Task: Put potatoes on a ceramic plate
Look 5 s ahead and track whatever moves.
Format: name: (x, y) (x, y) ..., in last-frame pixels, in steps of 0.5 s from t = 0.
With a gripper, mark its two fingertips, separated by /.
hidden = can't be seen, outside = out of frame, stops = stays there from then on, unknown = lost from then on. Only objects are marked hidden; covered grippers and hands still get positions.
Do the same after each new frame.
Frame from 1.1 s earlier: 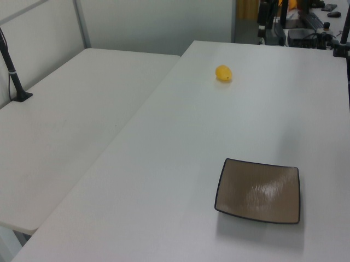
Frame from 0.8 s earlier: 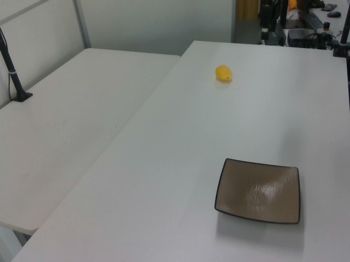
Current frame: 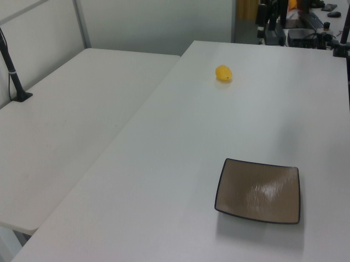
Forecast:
yellow potato: (224, 73) (224, 73) (224, 73) (224, 73) (224, 73) (224, 73) (226, 73) (227, 70) (226, 47) (236, 29) (253, 39)
gripper: (271, 31)/(261, 38) (256, 24)/(238, 28) (242, 33)/(222, 33) (239, 50)/(221, 50) (237, 65)/(220, 67) (235, 70)/(218, 72) (232, 71)/(221, 73) (232, 69)/(221, 71) (231, 47)/(220, 48) (241, 28)/(229, 29) (259, 38)/(254, 42)

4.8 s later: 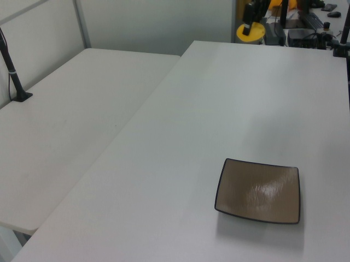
yellow potato: (250, 32) (258, 52) (267, 90) (260, 140) (262, 177) (266, 188) stops
gripper: (253, 31)/(245, 35) (258, 51)/(258, 56) (265, 88)/(267, 96) (259, 139)/(258, 149) (262, 173)/(260, 186) (262, 181)/(259, 197) (258, 144)/(250, 162) (268, 61)/(252, 71) (281, 34)/(267, 43) (273, 29)/(265, 38) (265, 37)/(260, 46)

